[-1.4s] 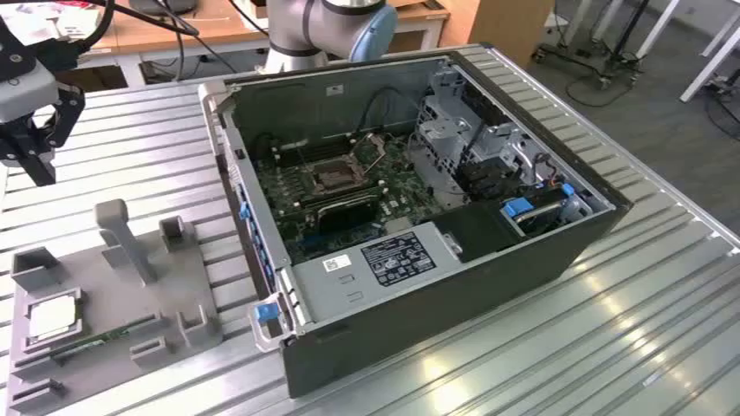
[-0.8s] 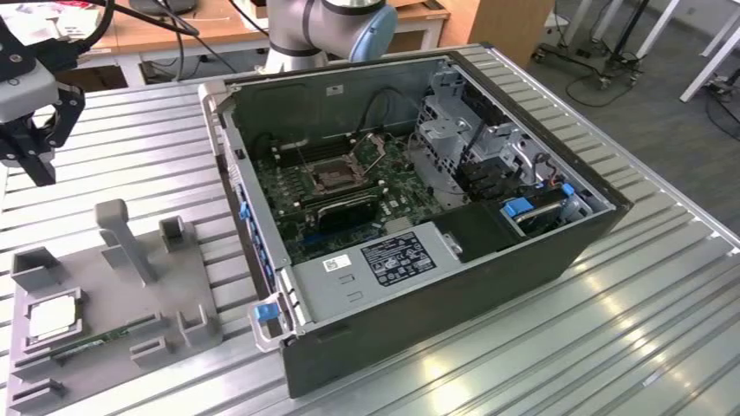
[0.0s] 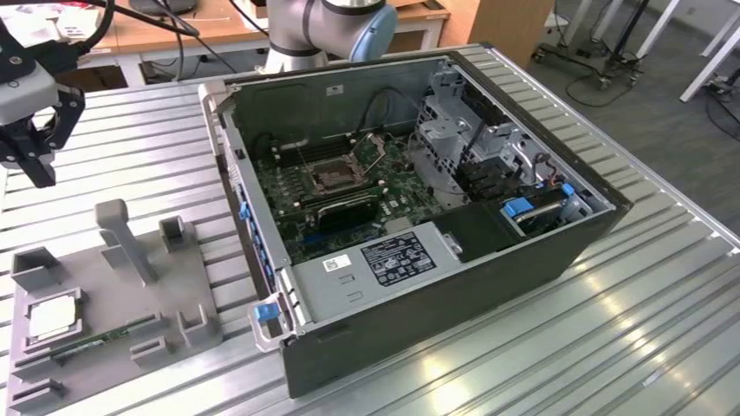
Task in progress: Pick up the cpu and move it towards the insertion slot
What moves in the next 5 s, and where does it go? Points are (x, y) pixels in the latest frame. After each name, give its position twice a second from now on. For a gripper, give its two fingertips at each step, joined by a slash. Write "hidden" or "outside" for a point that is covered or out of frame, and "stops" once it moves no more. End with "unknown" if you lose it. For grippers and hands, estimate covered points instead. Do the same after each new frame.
gripper: (126, 243)/(125, 243) (126, 243)/(125, 244) (126, 244)/(125, 244) (126, 244)/(126, 244) (128, 247)/(127, 247) (129, 250)/(128, 250) (129, 253)/(129, 253) (128, 257)/(127, 257) (124, 260)/(123, 260) stops

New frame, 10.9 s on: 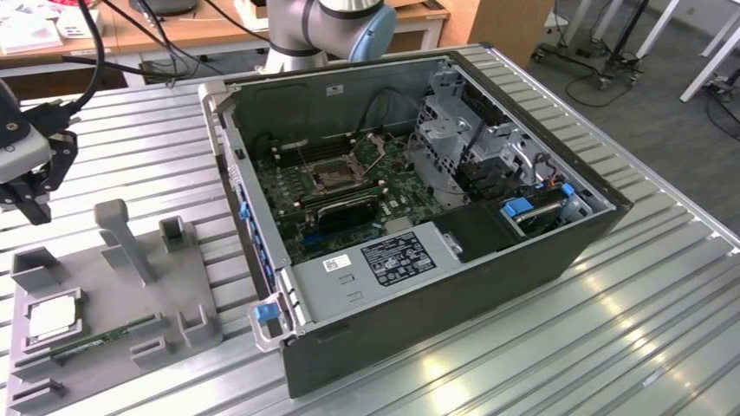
gripper: (116, 275)/(115, 275) (111, 277)/(110, 277) (109, 280)/(108, 280) (109, 283)/(108, 283) (109, 286)/(109, 286) (110, 289)/(109, 289) (111, 291)/(110, 292) (111, 294)/(110, 294) (111, 296)/(111, 296) (111, 298)/(111, 298) (112, 302)/(111, 303)

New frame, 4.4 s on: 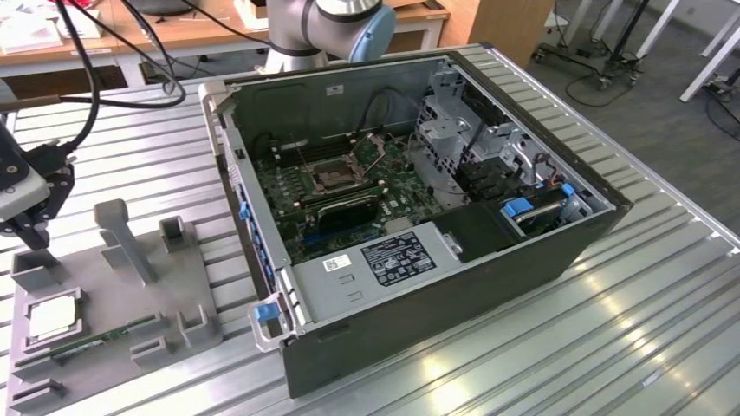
gripper: (111, 297)/(111, 297) (112, 302)/(111, 302) (111, 305)/(111, 306) (107, 309)/(107, 309) (102, 312)/(101, 312) (98, 314)/(97, 314) (96, 317)/(95, 318) (95, 322)/(95, 322) stops

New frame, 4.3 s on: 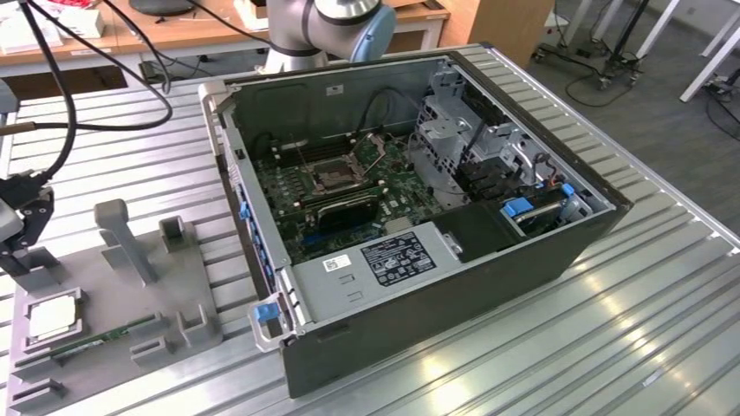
gripper: (96, 322)/(95, 322) (97, 323)/(96, 324) (97, 324)/(97, 325) (98, 325)/(97, 326) (98, 328)/(97, 329) (98, 333)/(97, 333) (98, 337)/(98, 337) (100, 340)/(100, 340) (101, 341)/(100, 342) stops

